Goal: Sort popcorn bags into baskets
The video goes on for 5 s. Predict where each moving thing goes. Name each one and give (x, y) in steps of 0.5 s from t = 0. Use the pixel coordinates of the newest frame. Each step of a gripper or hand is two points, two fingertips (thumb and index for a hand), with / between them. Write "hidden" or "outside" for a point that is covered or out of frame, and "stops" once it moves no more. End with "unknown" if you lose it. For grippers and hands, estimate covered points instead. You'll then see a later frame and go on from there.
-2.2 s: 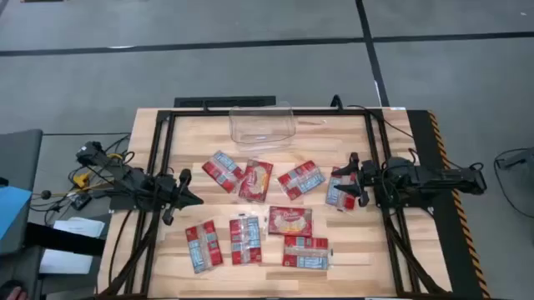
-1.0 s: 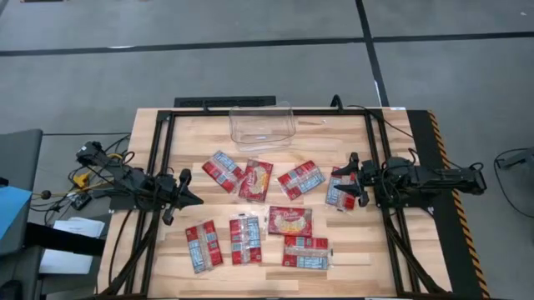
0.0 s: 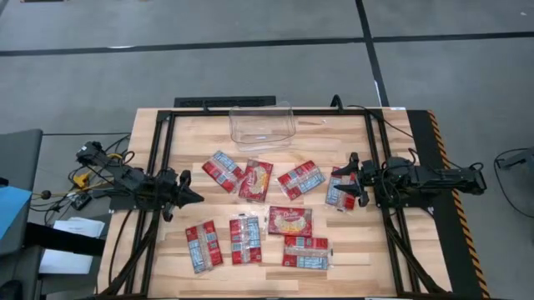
robot's left gripper: (203, 199)/(203, 199) (204, 171)/(204, 171) (199, 162)/(199, 162) (197, 158)/(195, 157) (196, 157)/(194, 156) (197, 158)/(194, 158) (202, 167)/(198, 168) (236, 173)/(241, 179) (275, 187)/(281, 192) (282, 191)/(291, 196) (283, 183)/(289, 187)
robot's right gripper: (333, 186)/(331, 173) (332, 182)/(331, 168) (333, 180)/(332, 167) (342, 164)/(338, 157) (330, 167)/(335, 159) (311, 188)/(311, 173) (312, 177)/(318, 167) (321, 173)/(330, 167) (314, 171)/(323, 162) stops

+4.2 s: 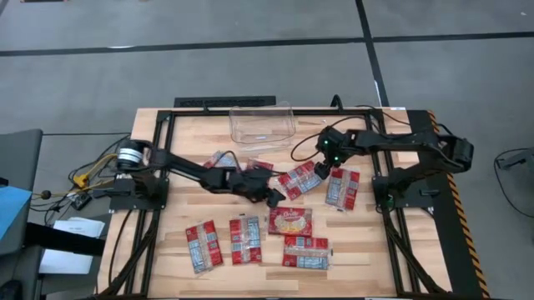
red and blue popcorn bag: (301, 180) (301, 180) (301, 180) (301, 180) (300, 181) (300, 181) (298, 184) (294, 176) (273, 148) (254, 129) (256, 131)
robot's left gripper: (281, 193)/(287, 198) (281, 184)/(290, 189) (283, 188)/(288, 190) (282, 190)/(286, 192) (282, 189)/(286, 191) (282, 189)/(286, 190) (286, 191)/(289, 193) (291, 193)/(292, 193) (280, 154)/(280, 154) (245, 128)/(245, 128) (233, 123)/(233, 123)
robot's right gripper: (314, 172)/(323, 163) (315, 171)/(324, 162) (315, 171)/(324, 164) (312, 174)/(320, 167) (306, 178)/(314, 171) (308, 176)/(312, 173) (310, 177)/(310, 176) (305, 166)/(305, 166) (282, 138)/(283, 138) (265, 118)/(265, 118) (267, 118)/(273, 115)

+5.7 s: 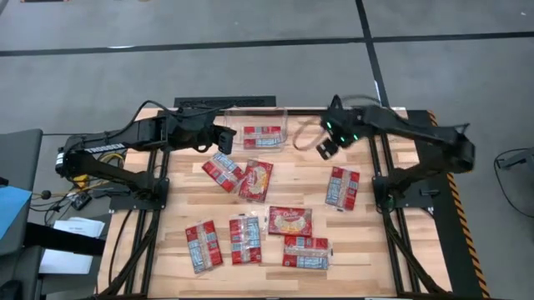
red and blue popcorn bag: (343, 188) (343, 188) (343, 188) (343, 188) (343, 188) (327, 171) (308, 150) (290, 139) (273, 133) (256, 128) (257, 131)
robot's left gripper: (231, 127)/(236, 131) (232, 130)/(238, 134) (232, 130)/(238, 135) (232, 132)/(238, 137) (232, 133)/(238, 137) (231, 133)/(237, 138) (232, 135)/(237, 140) (231, 141)/(236, 146) (206, 133)/(211, 139) (197, 133)/(203, 138) (195, 134)/(201, 139)
robot's right gripper: (327, 149)/(337, 142) (337, 173)/(351, 172) (337, 184)/(351, 183) (336, 190)/(349, 189) (341, 190)/(343, 190) (335, 183)/(335, 183) (311, 159)/(311, 159) (284, 122)/(284, 122) (262, 110)/(263, 109) (257, 126)/(259, 119) (251, 138)/(256, 129)

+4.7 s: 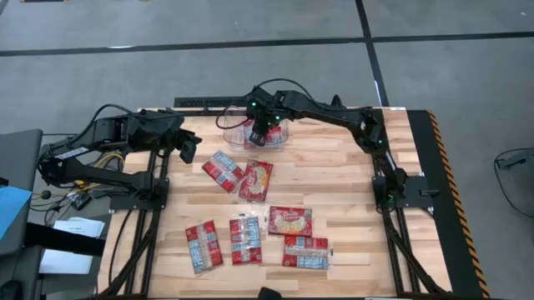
robot's left gripper: (196, 133)/(202, 139) (194, 134)/(200, 139) (193, 135)/(199, 141) (192, 134)/(198, 140) (191, 135)/(197, 141) (190, 135)/(196, 140) (189, 135)/(195, 141) (189, 135)/(195, 141) (188, 135)/(194, 142) (181, 134)/(188, 141) (175, 136)/(182, 143)
robot's right gripper: (254, 132)/(258, 124) (253, 137)/(257, 128) (267, 133)/(272, 123) (243, 130)/(249, 122) (241, 129)/(244, 125) (238, 129)/(240, 126) (240, 138)/(241, 136) (260, 137)/(261, 137) (254, 150)/(254, 146) (227, 177)/(230, 164) (233, 177)/(240, 166)

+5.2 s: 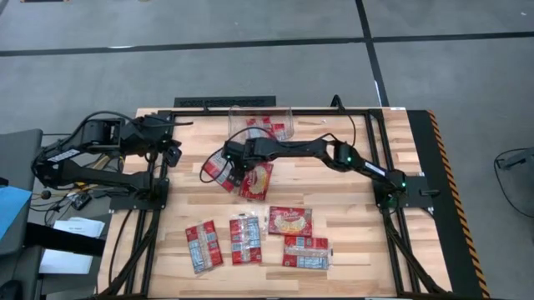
red and blue popcorn bag: (224, 172) (225, 175) (226, 159) (226, 144) (238, 133) (259, 126) stops
robot's left gripper: (175, 136)/(182, 143) (175, 135)/(182, 142) (174, 135)/(182, 142) (173, 135)/(181, 142) (173, 135)/(181, 141) (172, 132)/(180, 138) (172, 132)/(180, 138) (172, 132)/(180, 138) (172, 132)/(180, 139) (173, 134)/(181, 140) (211, 166)/(215, 170)
robot's right gripper: (234, 173)/(241, 163) (236, 181)/(242, 173) (239, 181)/(239, 180) (236, 158)/(236, 158) (268, 114)/(268, 114) (273, 113)/(273, 112) (274, 122)/(274, 118) (269, 120)/(270, 109) (271, 170)/(266, 159) (277, 186)/(275, 177) (280, 185)/(285, 178)

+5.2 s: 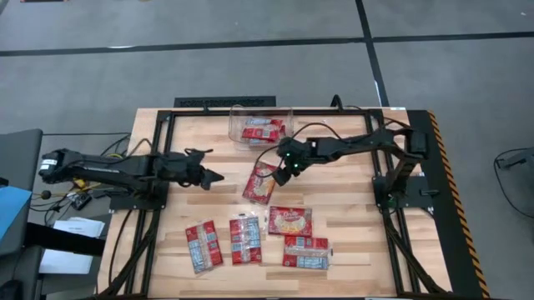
red Orville popcorn bag: (262, 182) (262, 182) (263, 182) (262, 180) (262, 178) (262, 180) (259, 176) (260, 153) (271, 108) (271, 121) (270, 131)
hand on the right: outside outside outside outside outside outside outside outside (330, 298)/(327, 289) (312, 297)/(309, 283) (298, 297)/(295, 278)
robot's left gripper: (223, 176)/(225, 178) (238, 183)/(239, 184) (249, 190)/(249, 190) (256, 196)/(256, 196) (254, 197)/(254, 197) (254, 196)/(254, 196) (251, 199)/(251, 199) (238, 187)/(238, 187) (227, 180)/(227, 180) stops
robot's right gripper: (275, 178)/(281, 174) (276, 172)/(285, 168) (276, 168)/(285, 164) (273, 169)/(282, 165) (264, 178)/(271, 174) (267, 181)/(269, 180) (265, 180)/(265, 180) (266, 142)/(266, 142) (280, 103)/(280, 103) (274, 122)/(274, 122) (270, 122)/(269, 112)

